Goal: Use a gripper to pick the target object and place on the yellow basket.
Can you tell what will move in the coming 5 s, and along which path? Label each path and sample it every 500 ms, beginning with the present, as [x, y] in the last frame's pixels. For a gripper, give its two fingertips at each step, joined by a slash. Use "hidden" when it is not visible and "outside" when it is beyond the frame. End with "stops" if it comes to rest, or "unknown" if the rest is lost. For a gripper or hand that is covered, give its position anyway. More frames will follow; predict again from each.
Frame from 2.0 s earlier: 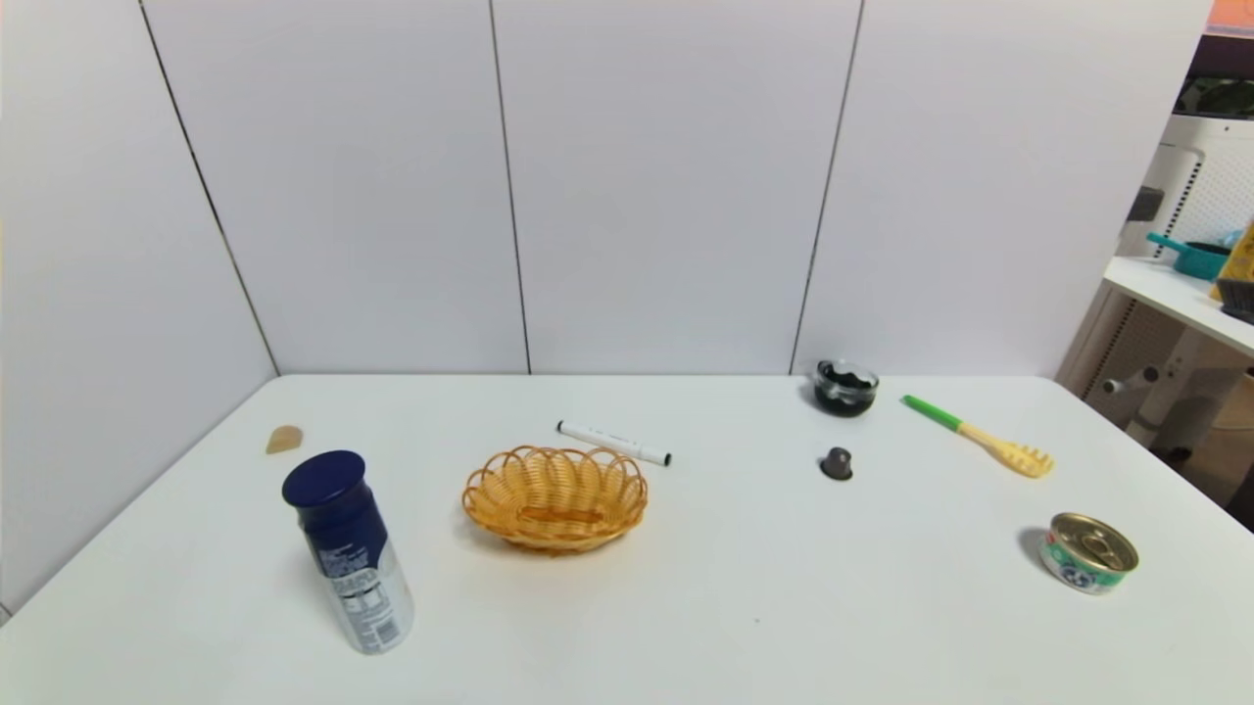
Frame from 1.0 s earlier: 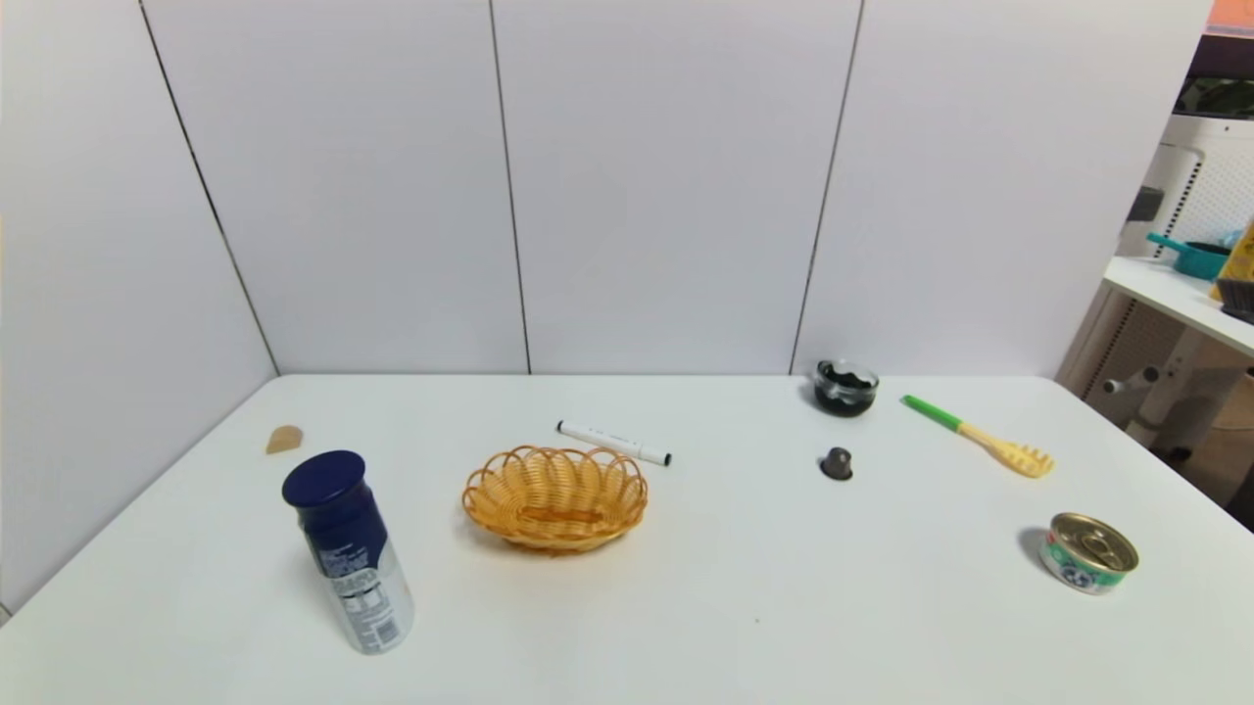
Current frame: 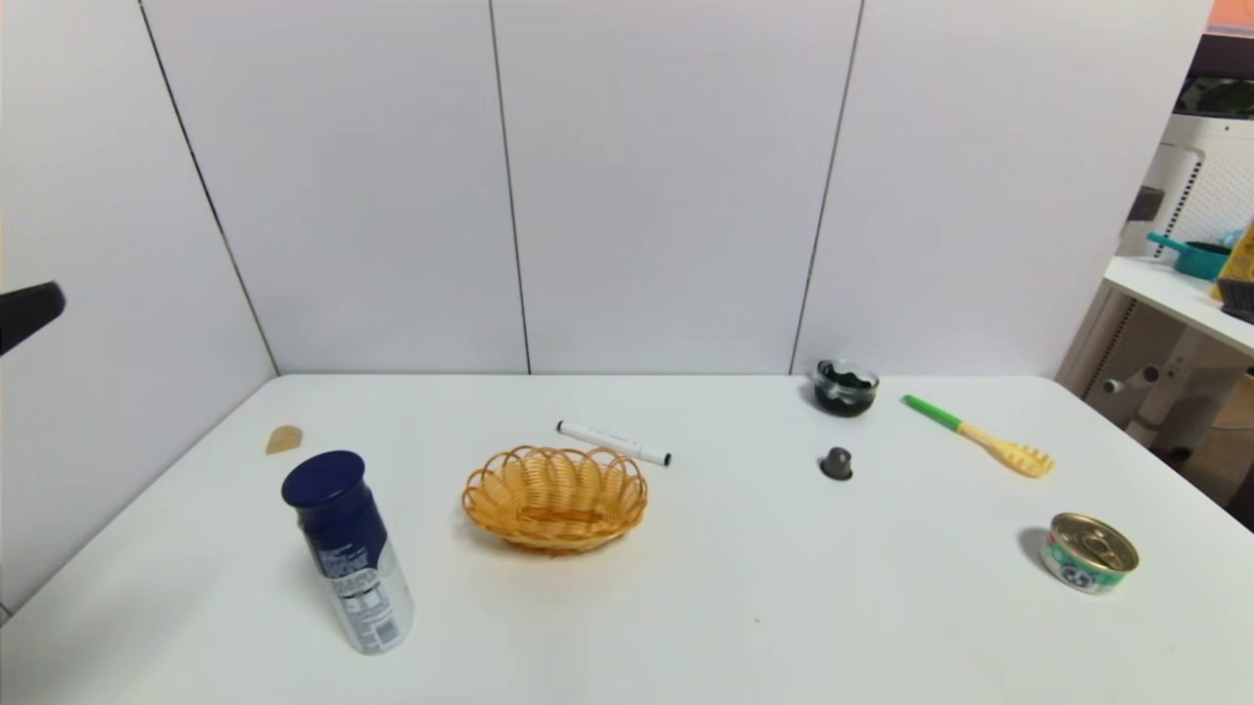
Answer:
blue and white bottle: [351, 552] [351, 552] [351, 552] [351, 552] [351, 551] [351, 549] [347, 542] [346, 525] [359, 403] [461, 330] [553, 392]
robot's left gripper: outside/[28, 263] [178, 250]/[271, 291] [294, 341]/[370, 394] [328, 400]/[399, 454] [344, 466]/[411, 519] [362, 485]/[426, 533] [366, 501]/[412, 531] [374, 500]/[404, 520] [387, 379]/[418, 401] [501, 296]/[531, 320] [572, 365]/[597, 389]

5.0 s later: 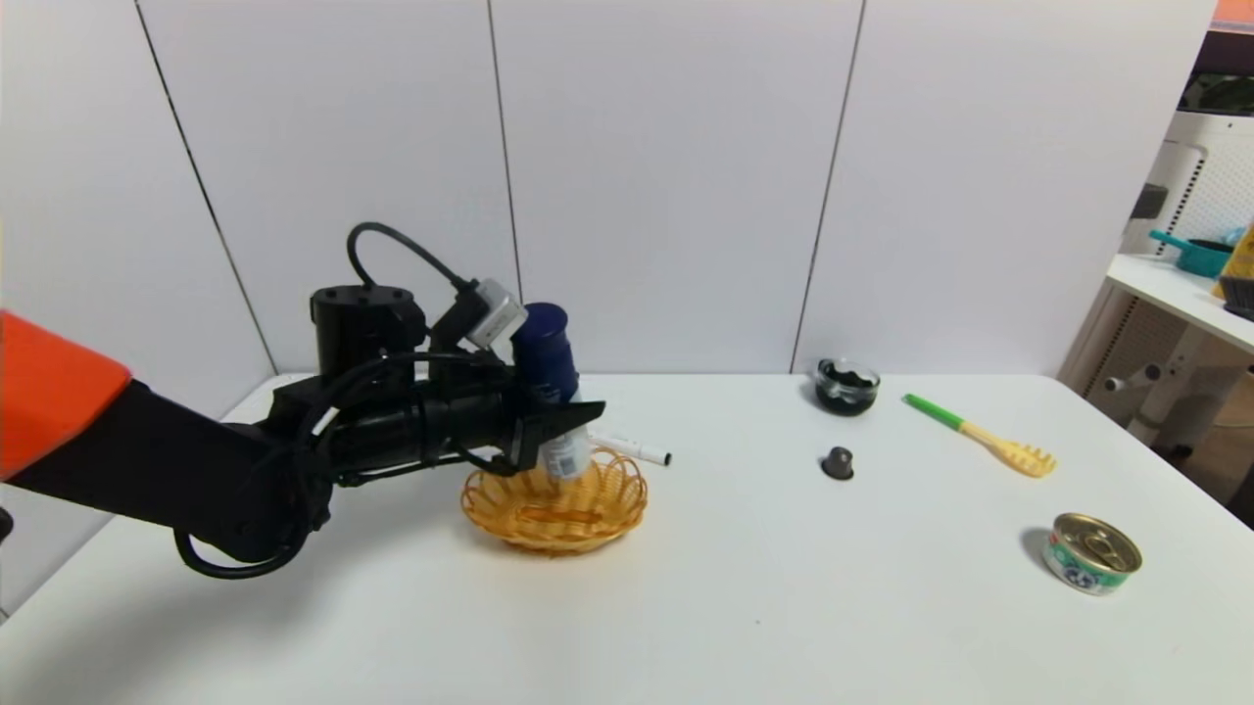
blue and white bottle: [553, 392] [559, 431] stops
robot's left gripper: [572, 365]/[597, 389] [577, 406]/[600, 429] [569, 397]/[608, 435] [549, 320]/[603, 360] [384, 163]/[474, 183] [97, 261]/[235, 290] outside/[122, 618] outside outside stops

